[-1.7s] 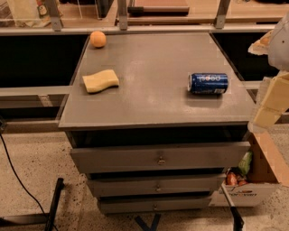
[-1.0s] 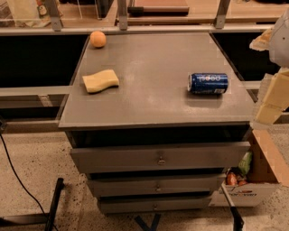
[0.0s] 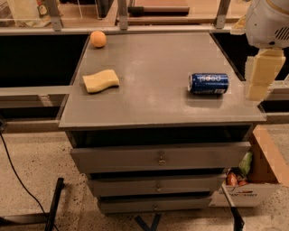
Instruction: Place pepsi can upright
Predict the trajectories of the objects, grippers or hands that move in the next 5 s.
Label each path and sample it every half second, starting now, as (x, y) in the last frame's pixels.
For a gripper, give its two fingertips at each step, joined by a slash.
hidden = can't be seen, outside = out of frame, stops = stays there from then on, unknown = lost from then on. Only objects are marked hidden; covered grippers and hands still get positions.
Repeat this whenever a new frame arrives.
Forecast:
robot gripper with yellow fingers: (251, 103)/(233, 32) (242, 97)/(225, 31) (235, 94)/(219, 33) (227, 96)/(213, 40) (221, 99)/(209, 46) (216, 101)/(207, 52) (212, 102)/(206, 56) (206, 104)/(202, 59) (204, 105)/(200, 64) (201, 106)/(199, 69) (199, 106)/(198, 74)

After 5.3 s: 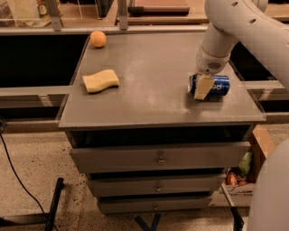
blue pepsi can: (209, 85) (209, 80) (209, 69) (209, 59) (204, 55) (204, 54) (204, 53) (202, 57) (201, 63) (205, 67) (210, 74)
robot gripper with yellow fingers: (198, 98)/(197, 79) (197, 93)/(196, 74) (196, 82)/(195, 58) (196, 72)/(190, 49) (191, 67)/(186, 44) (191, 65)/(188, 41) (191, 62)/(189, 38) (191, 64)/(191, 41) (192, 68)/(194, 46) (196, 72)/(199, 50) (202, 77)/(205, 57)

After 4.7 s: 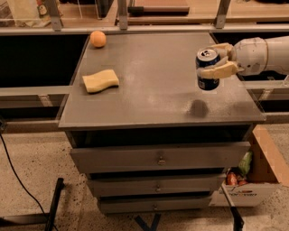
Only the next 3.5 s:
blue pepsi can: (208, 69) (212, 77) (213, 80) stops
robot gripper with yellow fingers: (199, 73)/(201, 52) (204, 79)/(207, 60) (205, 82)/(209, 63) (206, 82)/(210, 64) (208, 87)/(209, 62) (213, 91)/(211, 58) (221, 89)/(217, 53) (225, 84)/(220, 46)

